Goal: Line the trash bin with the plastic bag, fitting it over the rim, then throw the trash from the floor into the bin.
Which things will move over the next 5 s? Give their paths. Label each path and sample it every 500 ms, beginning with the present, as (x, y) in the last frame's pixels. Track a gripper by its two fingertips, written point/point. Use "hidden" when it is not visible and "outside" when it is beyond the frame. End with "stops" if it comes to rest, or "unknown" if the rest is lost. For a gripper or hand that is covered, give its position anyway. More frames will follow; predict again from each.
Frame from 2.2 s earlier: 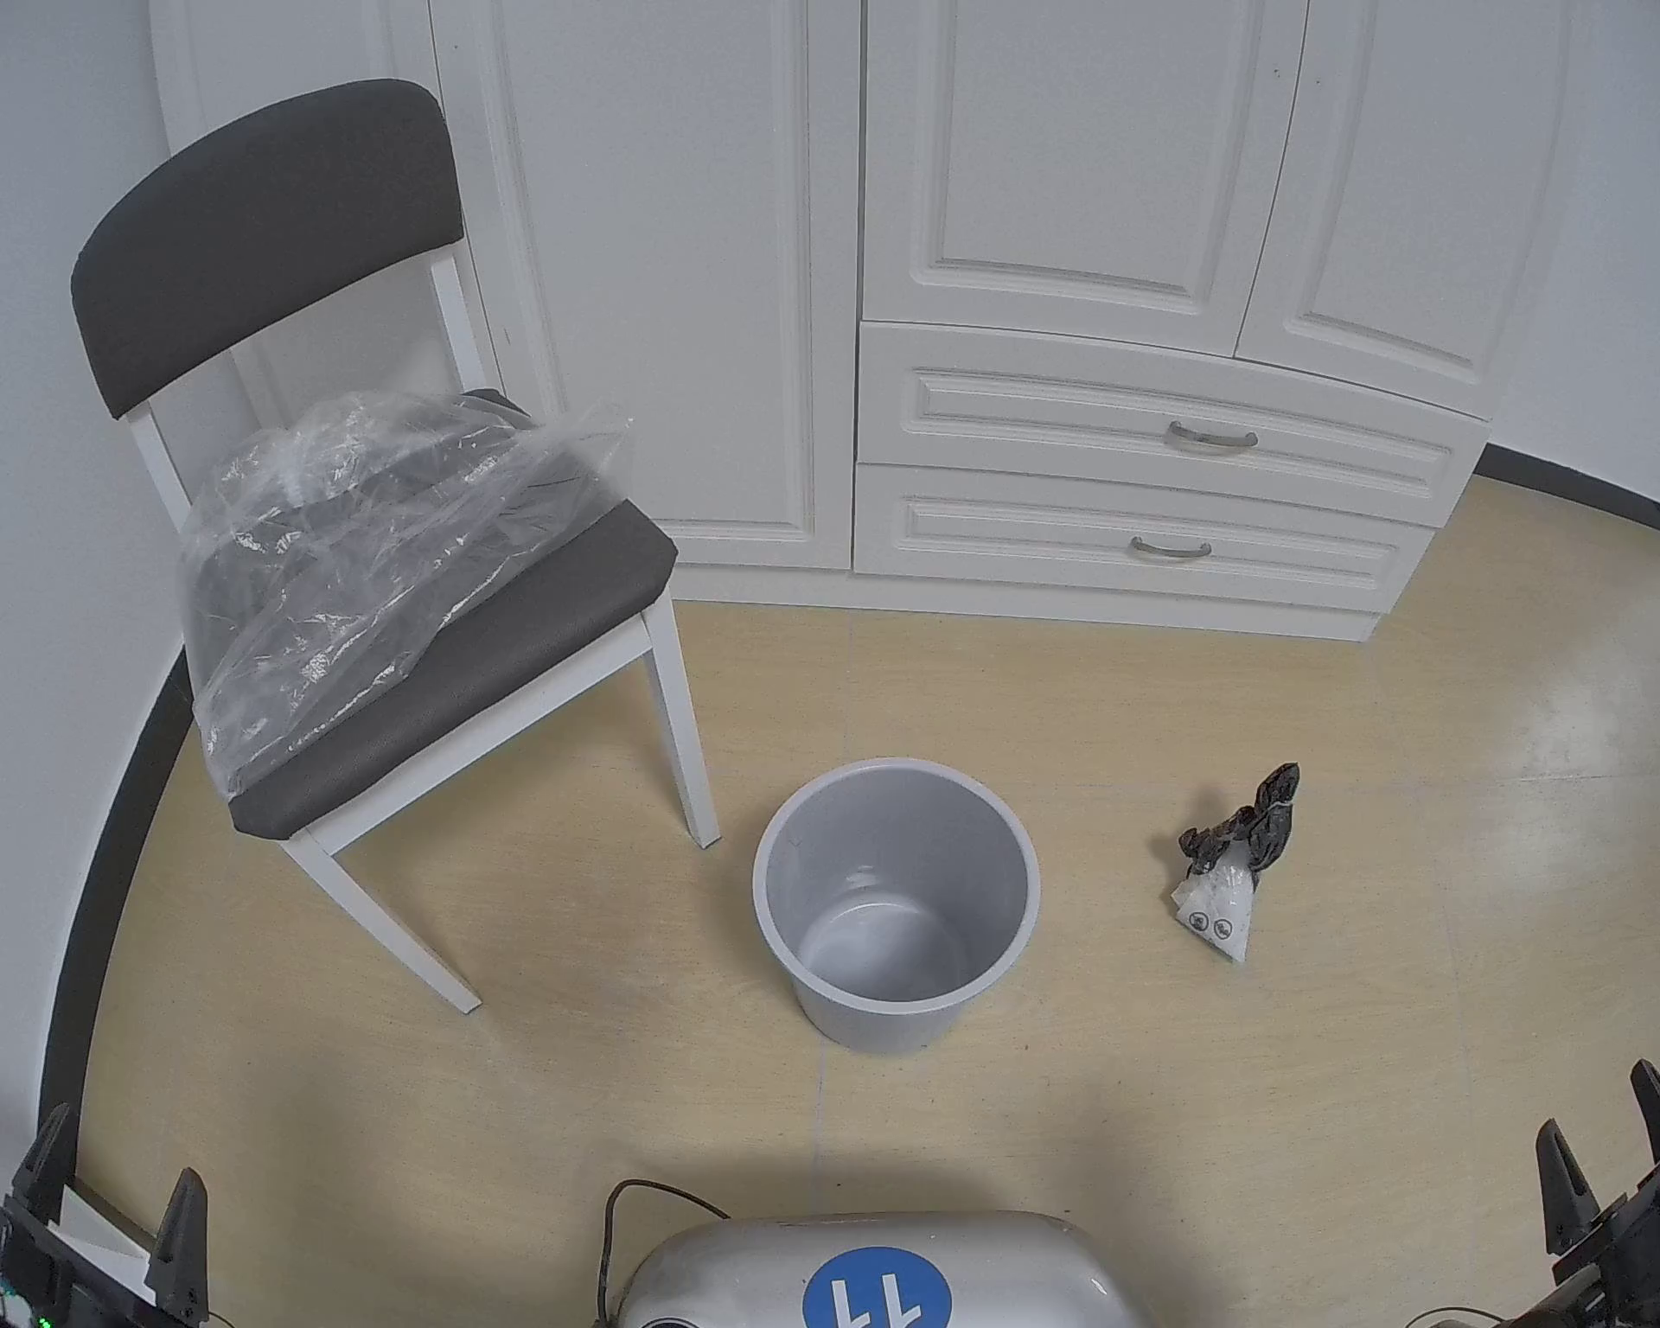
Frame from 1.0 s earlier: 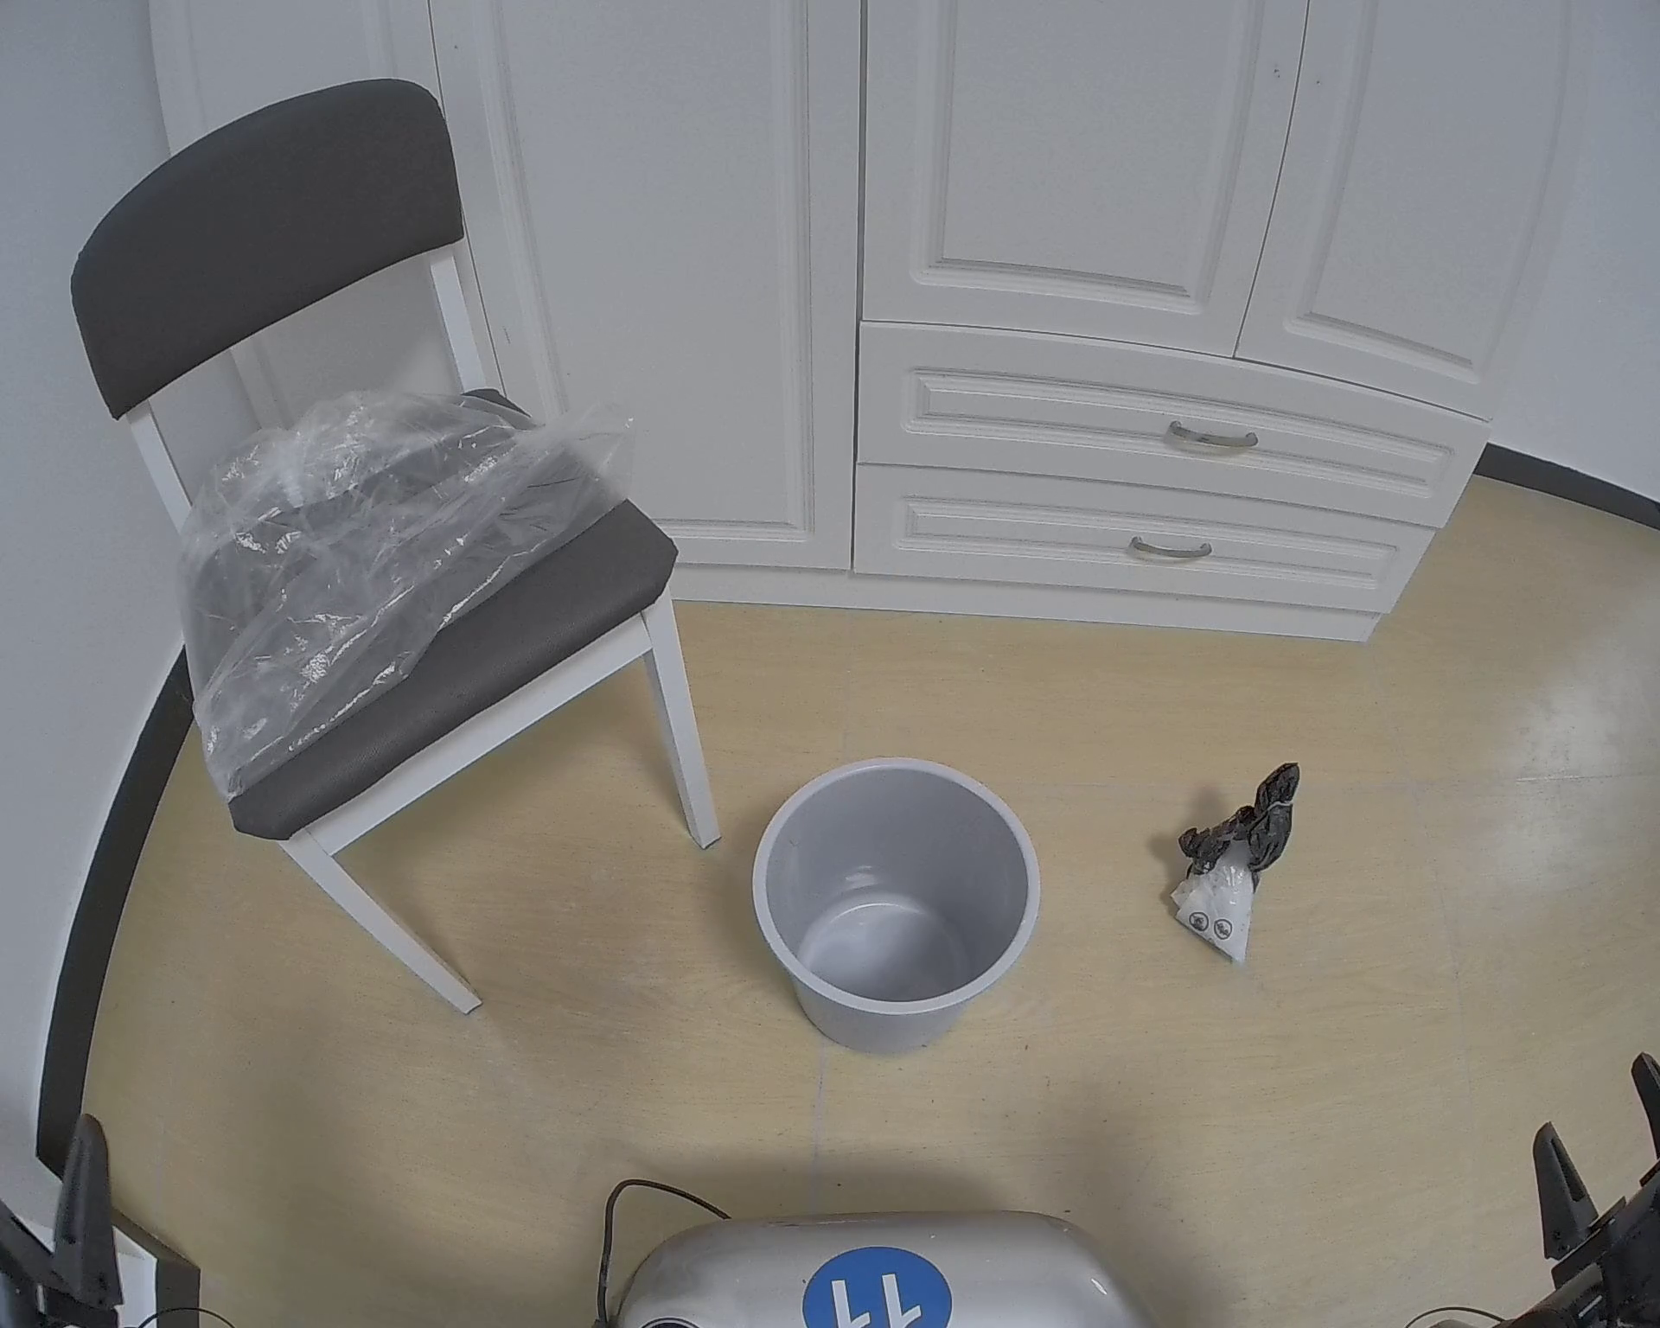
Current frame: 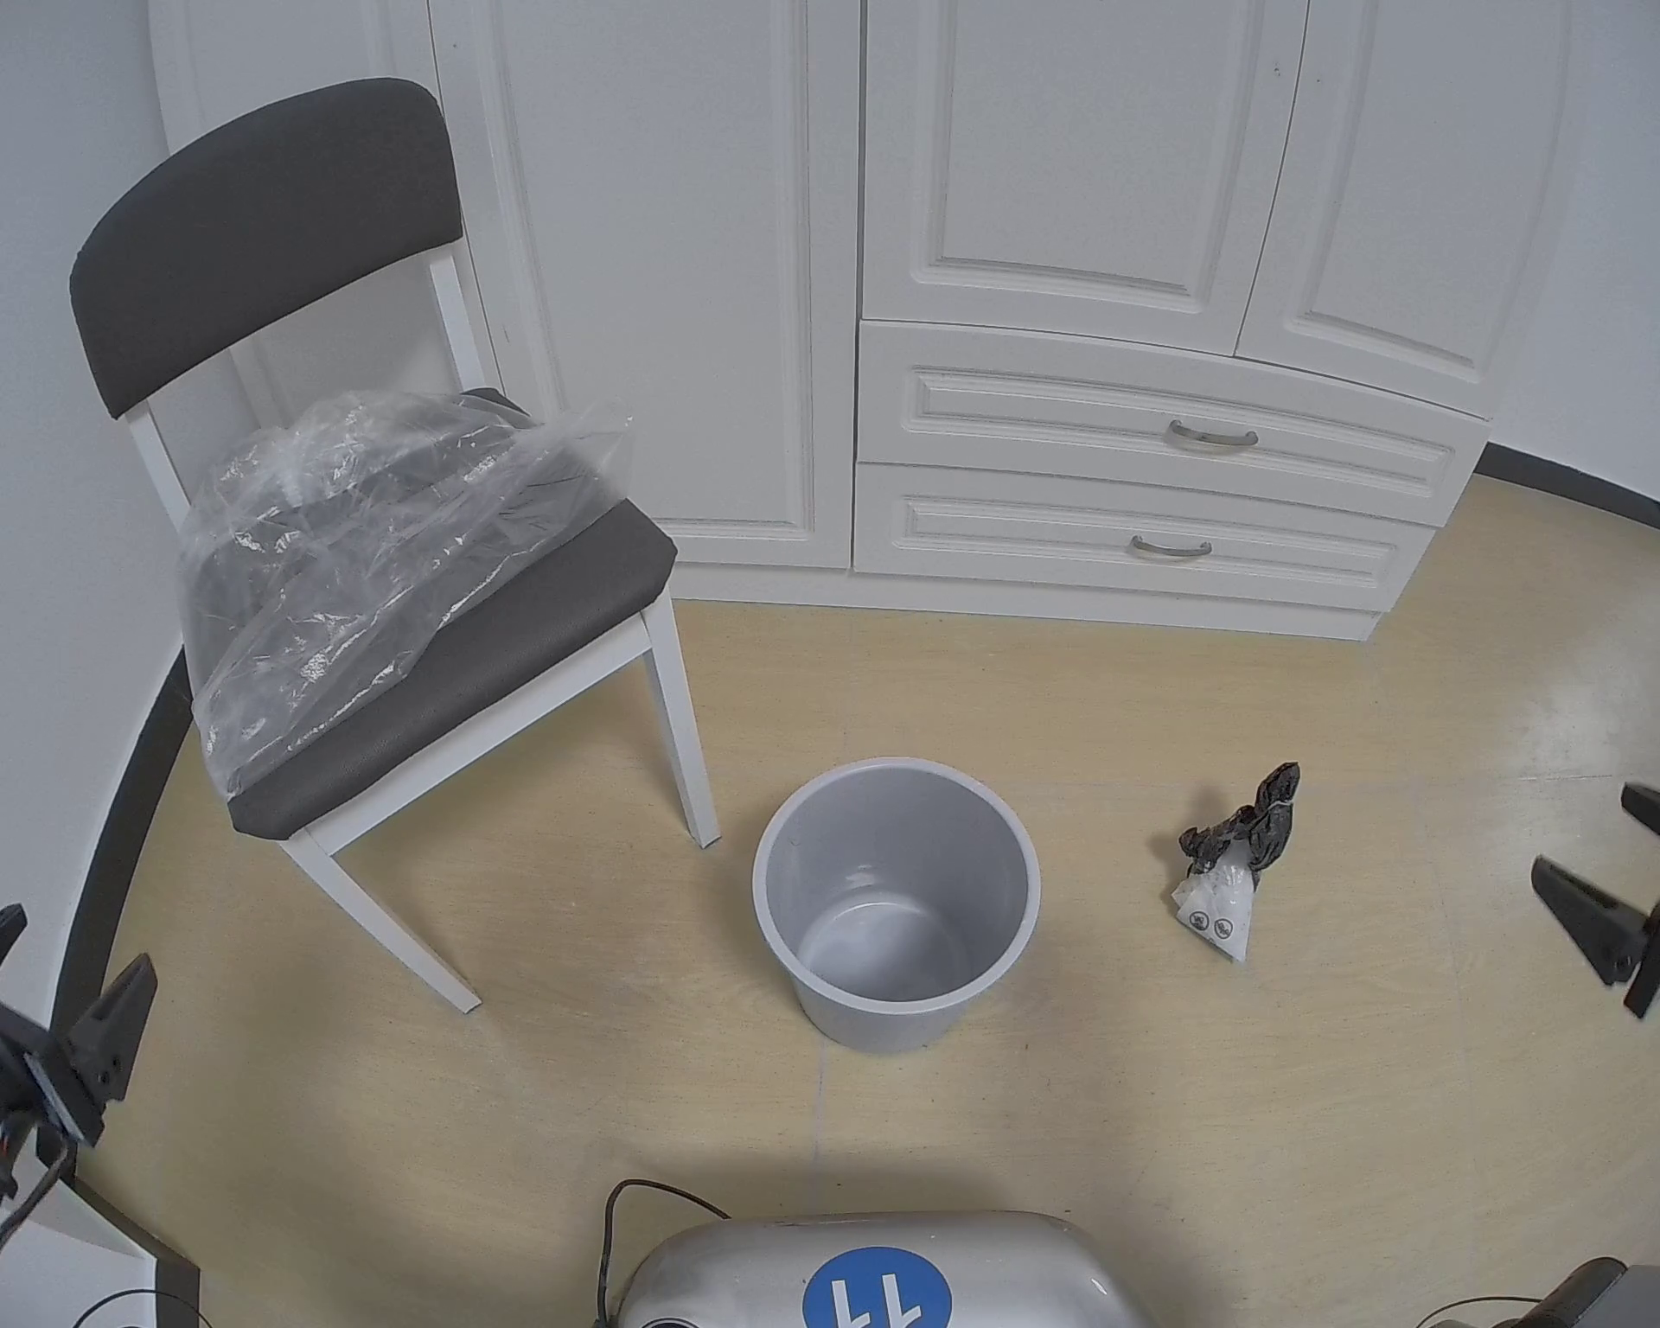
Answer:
robot's left gripper: (21, 915)/(143, 961) (61, 804)/(189, 845) (125, 760)/(249, 791) (121, 817)/(234, 867) (115, 784)/(224, 826) (117, 771)/(223, 801) (101, 717)/(206, 727) (100, 696)/(204, 699) (114, 718)/(218, 726) (146, 725)/(206, 731) (184, 719)/(190, 720)
robot's right gripper: (1542, 866)/(1626, 795) (1527, 639)/(1621, 633) (1432, 677)/(1539, 656) (1346, 707)/(1464, 682) (1301, 759)/(1422, 725) (1285, 774)/(1408, 737) (1282, 776)/(1405, 739) (1284, 764)/(1408, 728) (1284, 767)/(1407, 731) (1280, 761)/(1404, 725) (1262, 778)/(1389, 735)

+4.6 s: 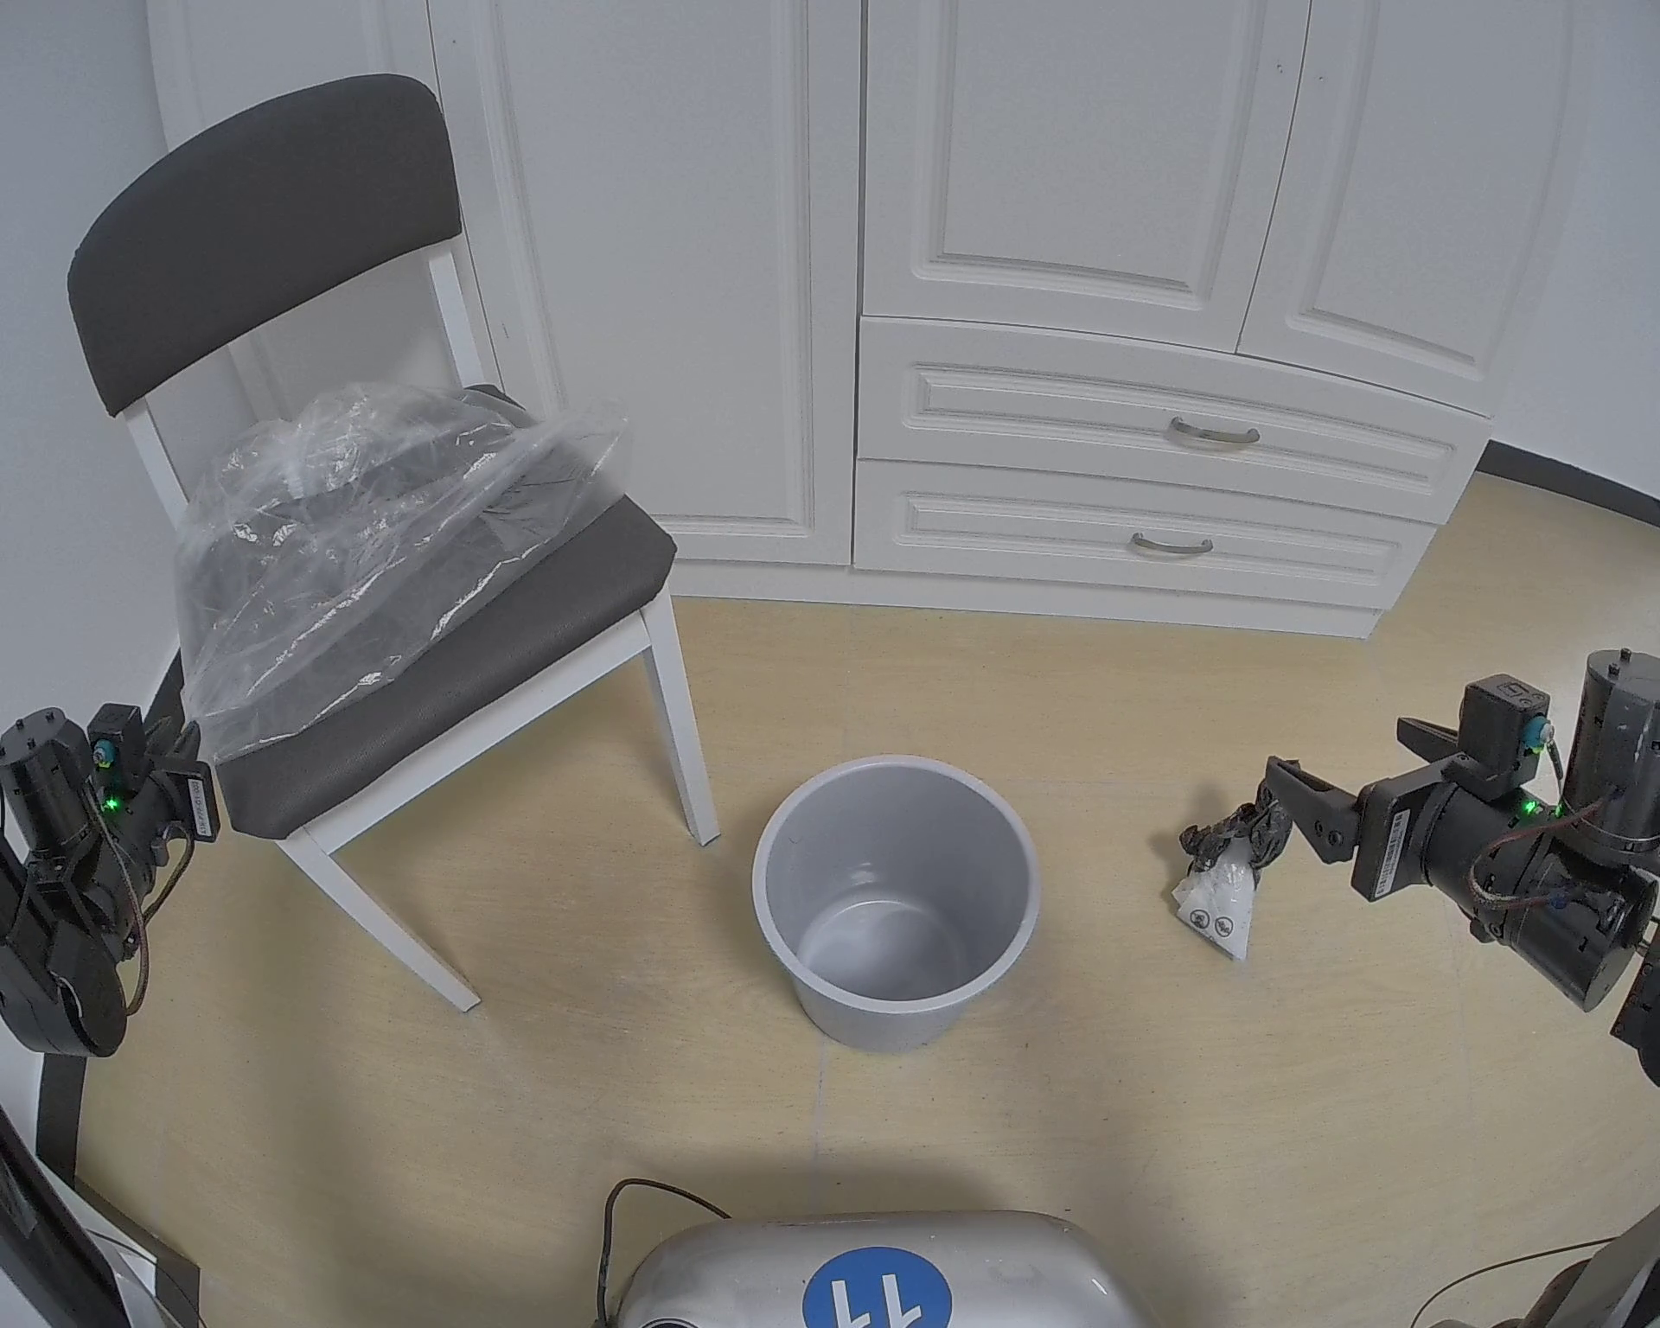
clear plastic bag: (376, 550) (379, 547) (393, 542) (407, 537) (418, 556) (442, 591) (479, 658) (530, 765) (576, 880) (602, 1014) (620, 1078)
robot's left gripper: (169, 726)/(191, 729) (183, 709)/(189, 710) (205, 654)/(212, 654) (269, 630)/(276, 630) (315, 600)/(323, 601) (330, 582)/(338, 584) (309, 550)/(316, 553) (348, 652)/(356, 659) (370, 713)/(377, 723) (341, 765)/(346, 778) (330, 939)/(334, 961)
robot's right gripper: (1277, 766)/(1401, 729) (1257, 780)/(1387, 735) (1224, 832)/(1361, 770) (1206, 861)/(1344, 790) (1183, 886)/(1323, 808) (1158, 867)/(1303, 791) (1089, 846)/(1242, 780) (1106, 786)/(1256, 745) (1155, 853)/(1289, 826) (1143, 775)/(1276, 780) (1007, 899)/(1160, 876)

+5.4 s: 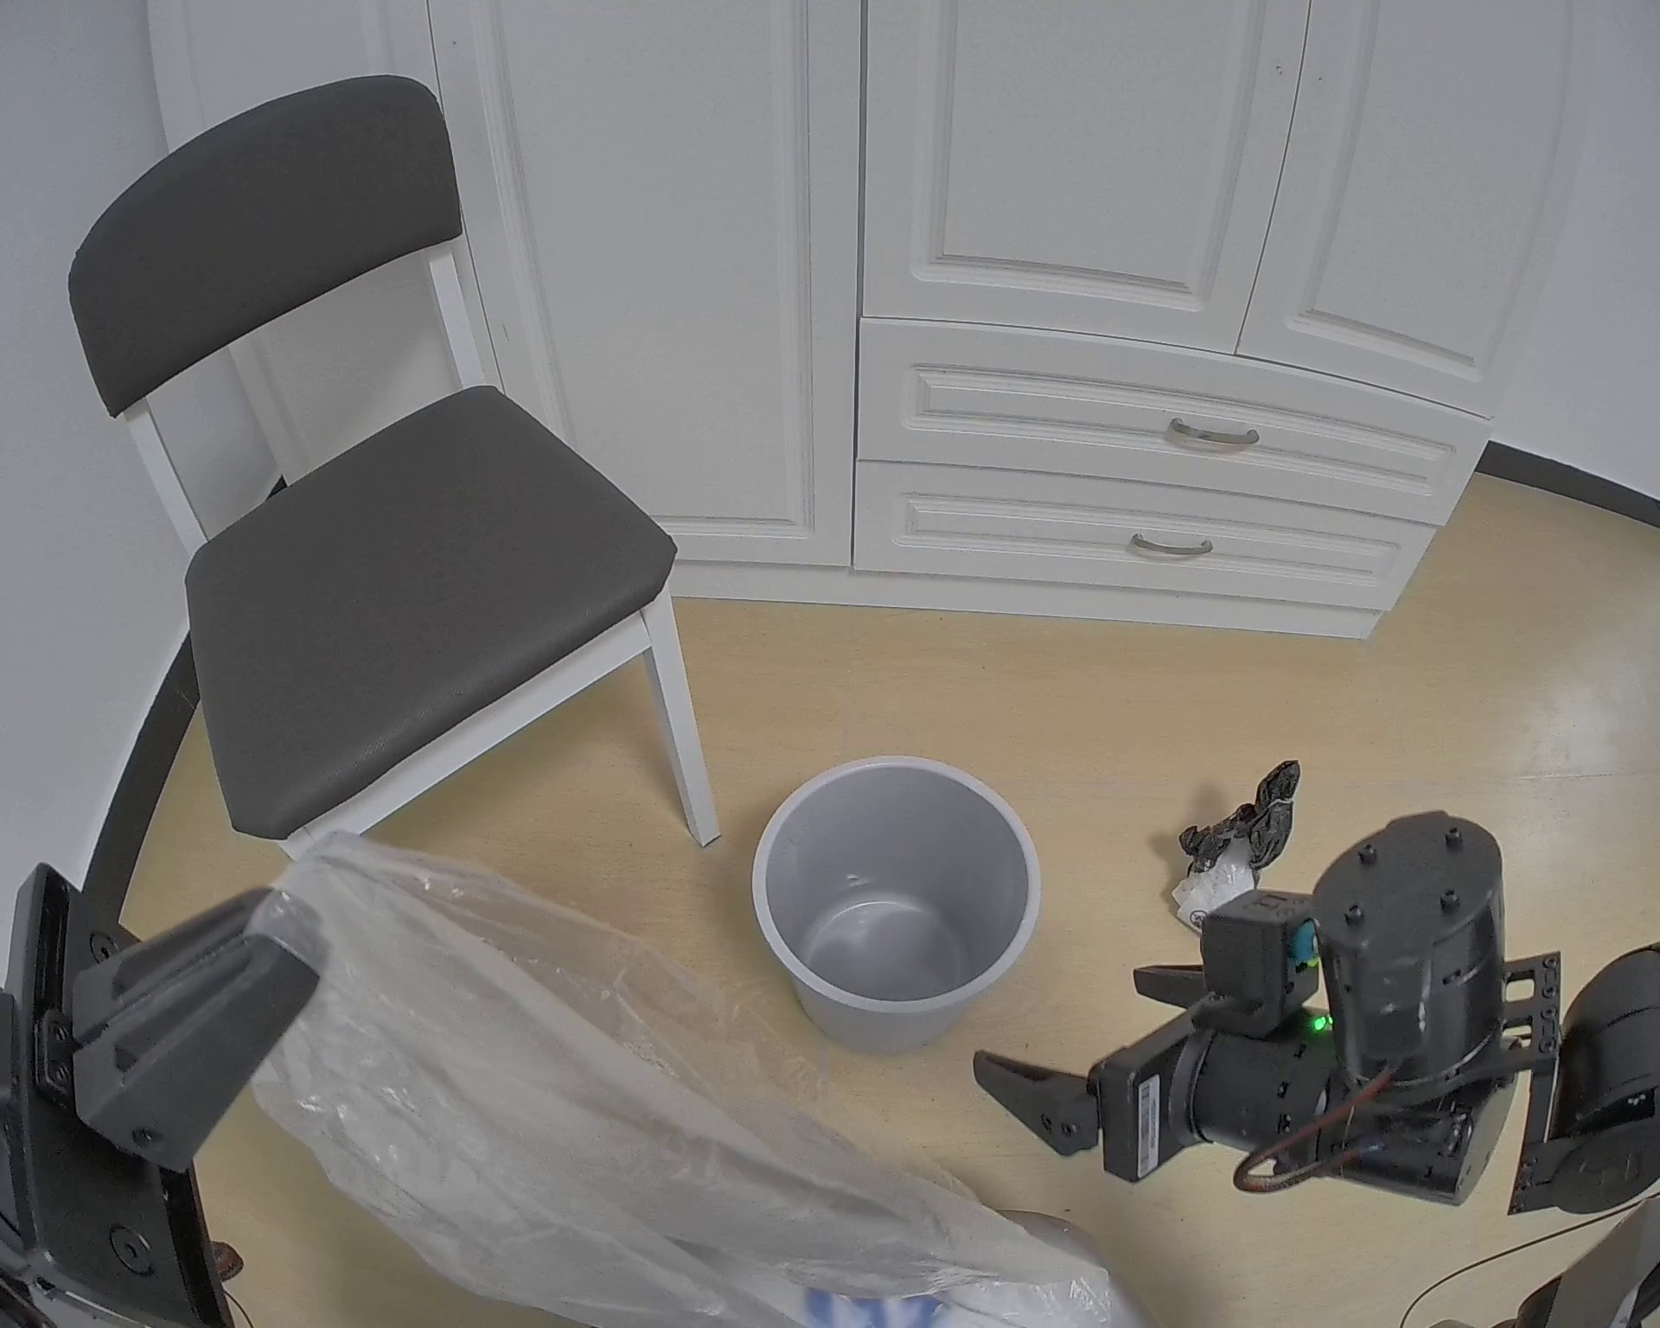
clear plastic bag: (635, 1128) (552, 1054) (469, 979) (433, 940) (434, 937) (411, 898) (385, 875) (388, 870) (425, 858) (552, 956) (676, 1014)
robot's left gripper: (291, 913)/(294, 935) (161, 660)/(159, 673) (10, 539)/(2, 550) outside outside outside outside outside outside (63, 581)/(57, 589) (217, 741)/(217, 752)
robot's right gripper: (986, 1060)/(1139, 980) (998, 1189)/(1144, 1049) (947, 1188)/(1097, 1062) (932, 1218)/(1080, 1089) (915, 1227)/(1065, 1100) (851, 1086)/(1021, 1010) (831, 1045)/(1000, 993) (833, 1012)/(1004, 965) (931, 972)/(944, 968) (967, 933)/(975, 931) (1047, 920)/(1056, 916)

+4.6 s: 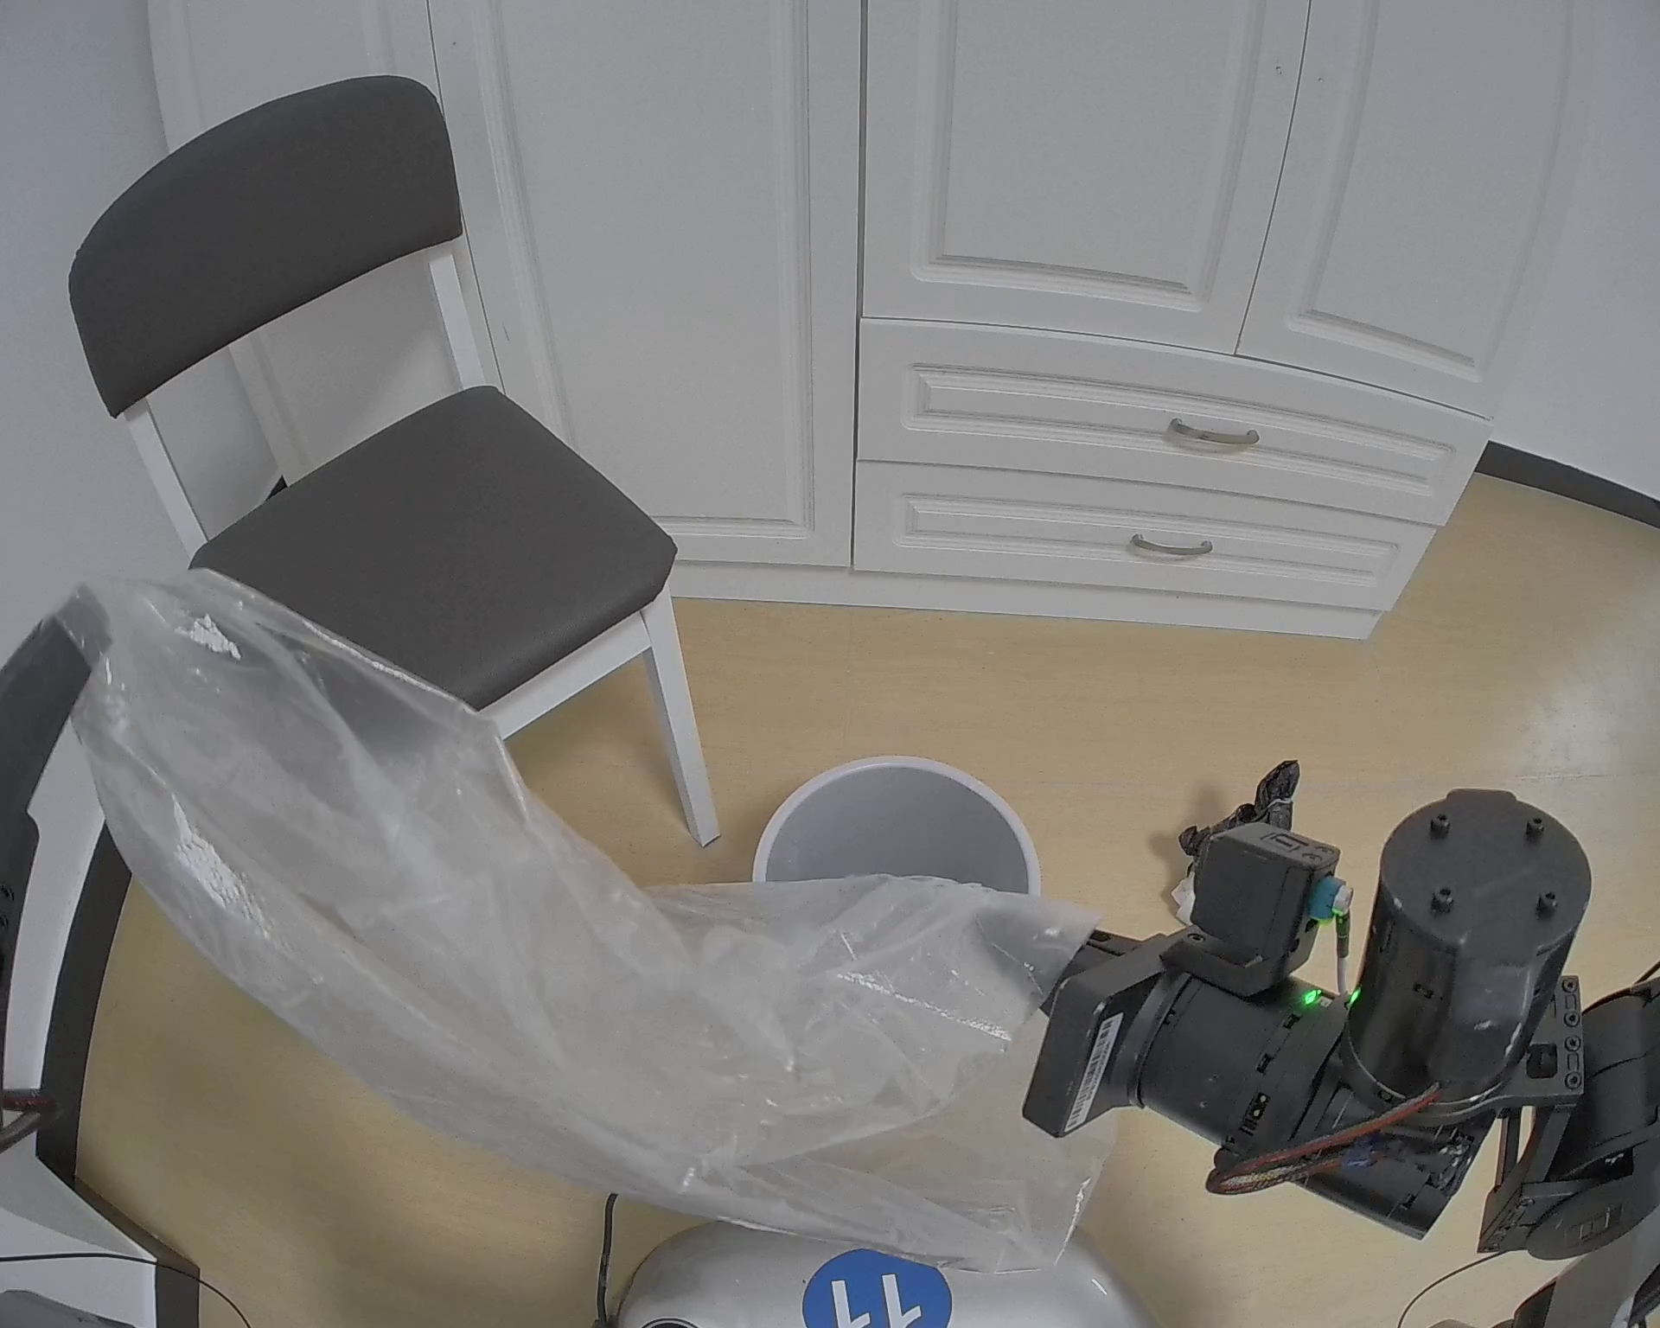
clear plastic bag: (581, 980) (700, 1022) (851, 1027) (887, 1009) (897, 1020) (906, 1030) (912, 1034) (915, 1028) (923, 1013) (912, 968) (908, 947)
robot's left gripper: (88, 611)/(83, 620) (261, 782)/(262, 793) (432, 916)/(438, 926) (469, 903)/(476, 911) (478, 918)/(486, 925) (487, 924)/(495, 930) (500, 929)/(509, 936) (539, 923)/(549, 930) (642, 878)/(652, 884) (765, 865)/(775, 869) (823, 785)/(832, 787)
robot's right gripper: (978, 923)/(987, 920) (1064, 929)/(1073, 925) (1136, 854)/(1145, 850) (1165, 859)/(1173, 855) (1197, 851)/(1206, 846) (1205, 858)/(1214, 853) (1218, 864)/(1226, 859) (1200, 827)/(1209, 823) (1144, 847)/(1153, 843) (1079, 797)/(1088, 793) (1006, 814)/(1015, 811)

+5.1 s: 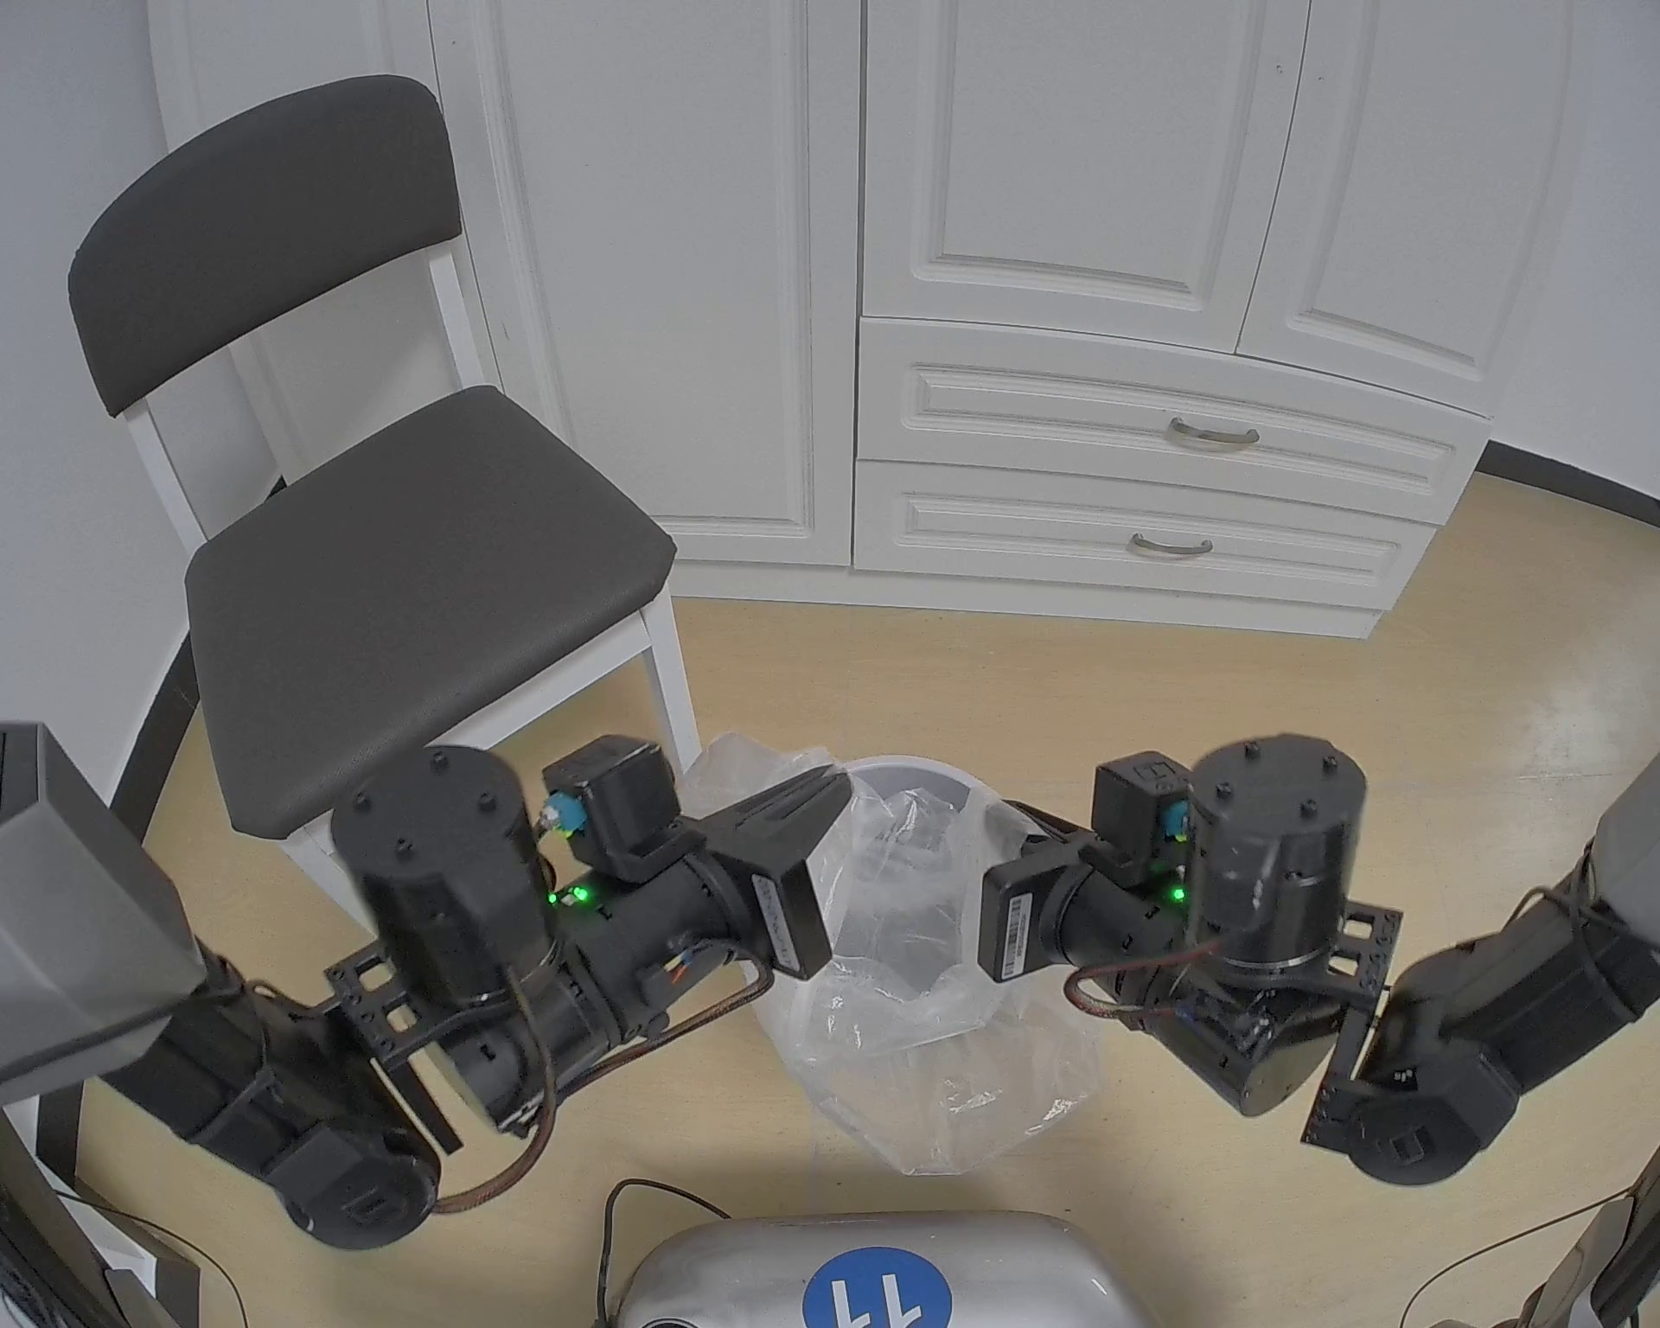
clear plastic bag: (908, 944) (916, 918) (978, 922) (1016, 930) (1015, 940) (1019, 946) (1005, 937) (954, 925) (927, 918) stops
robot's left gripper: (831, 778)/(840, 779) (868, 708)/(876, 706) (963, 772)/(971, 771) (1011, 810)/(1018, 808) (999, 810)/(1006, 808) (1000, 830)/(1006, 829) (975, 832)/(981, 831) (867, 834)/(872, 833) (827, 833)/(833, 832) (834, 847)/(840, 845) (834, 845)/(840, 843)
robot's right gripper: (995, 815)/(1003, 813) (986, 753)/(993, 753) (1090, 784)/(1096, 784) (1167, 784)/(1173, 784) (1162, 798)/(1168, 797) (1114, 841)/(1121, 838) (1107, 832)/(1114, 829) (978, 772)/(985, 772) (901, 767)/(906, 769) (938, 786)/(943, 788) (945, 794)/(950, 795)

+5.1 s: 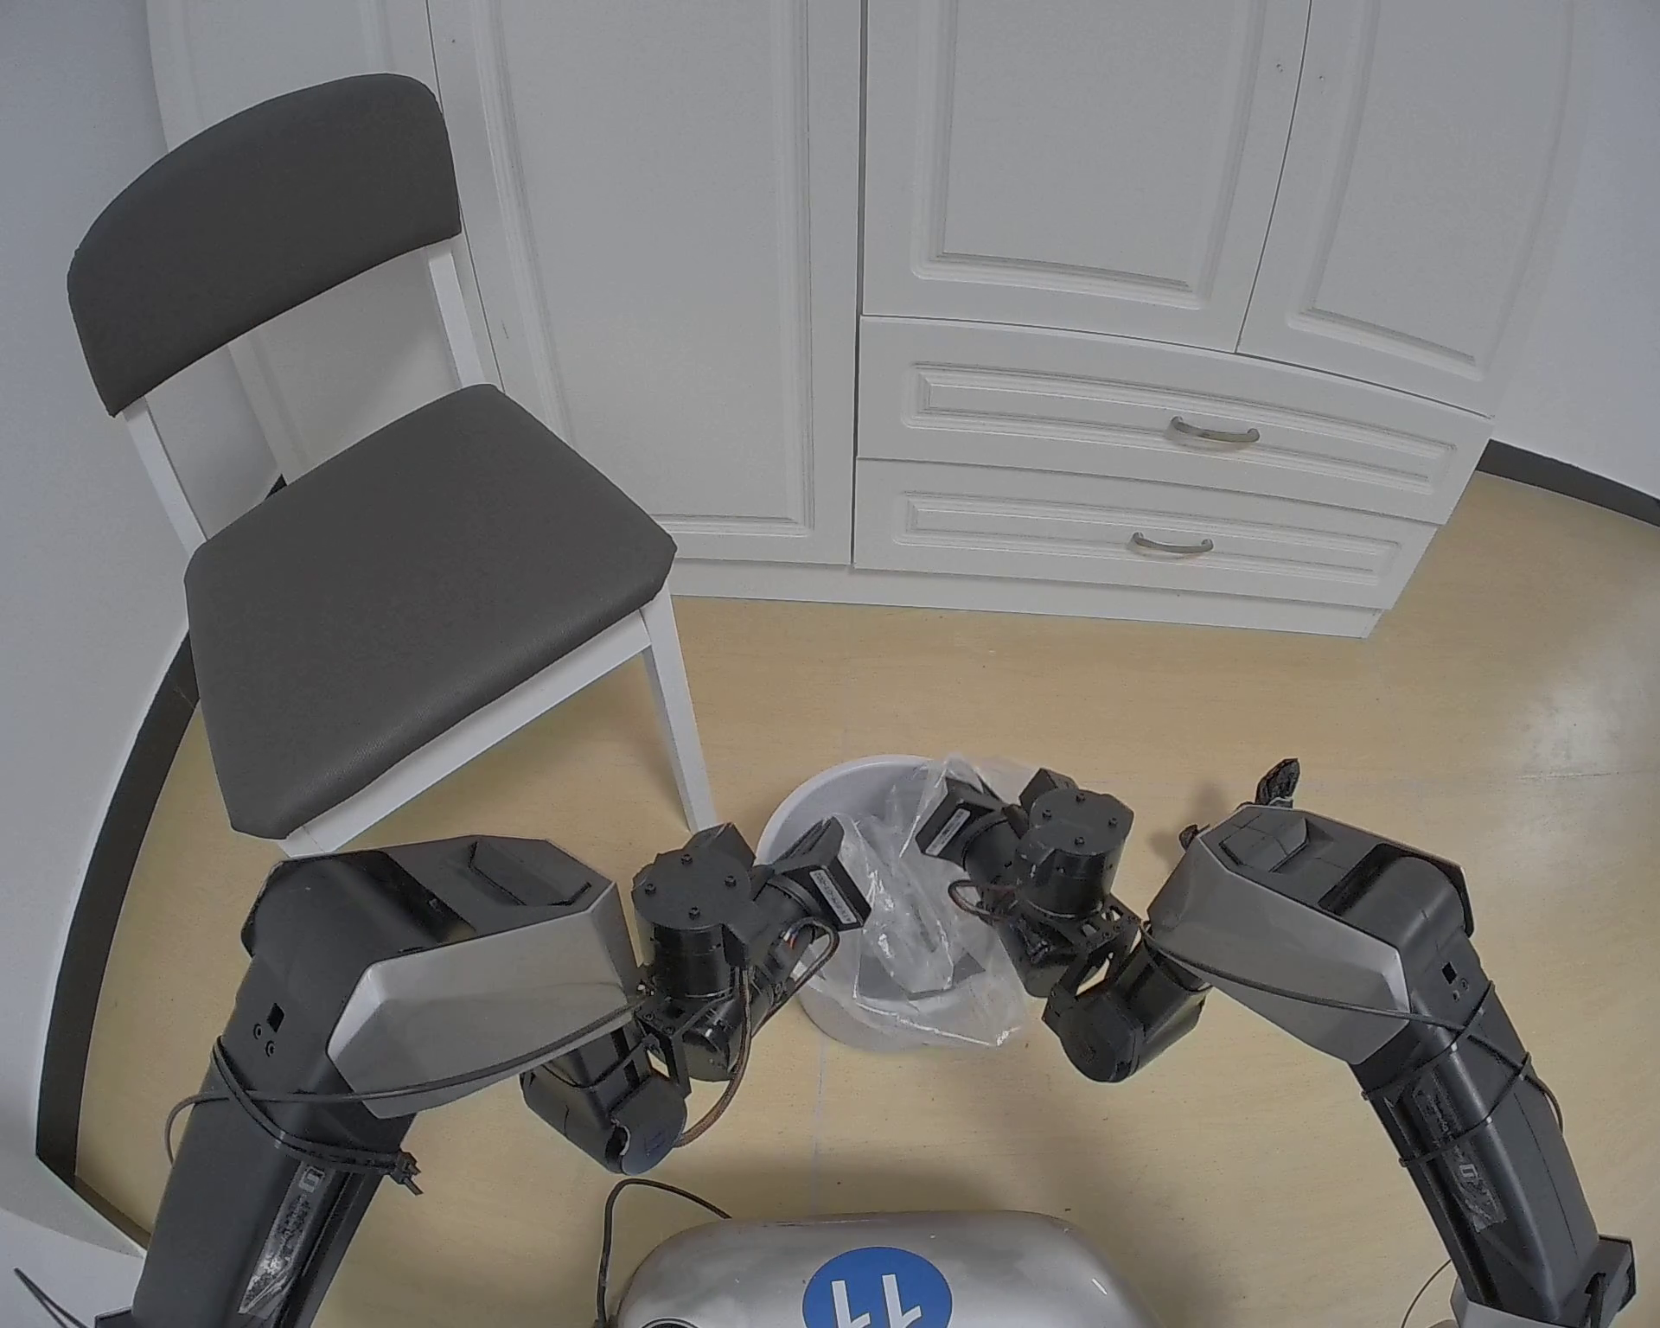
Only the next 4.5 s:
clear plastic bag: (918, 908) (909, 843) (916, 879) (918, 900) (910, 910) (900, 909) stops
robot's left gripper: (827, 826)/(833, 824) (765, 748)/(771, 746) (797, 821)/(803, 820) (806, 832)/(813, 832) (771, 778)/(778, 777) (777, 822)/(783, 821) (768, 823)/(775, 823) (770, 816)/(776, 816) (764, 820)/(771, 820) (759, 830)/(766, 830)
robot's right gripper: (954, 767)/(959, 769) (1006, 676)/(1010, 679) (993, 730)/(998, 732) (979, 759)/(984, 761) (928, 793)/(933, 795) (976, 768)/(981, 770) (973, 769)/(979, 770) (963, 779)/(968, 779) (986, 824)/(991, 823) (1010, 821)/(1016, 819)

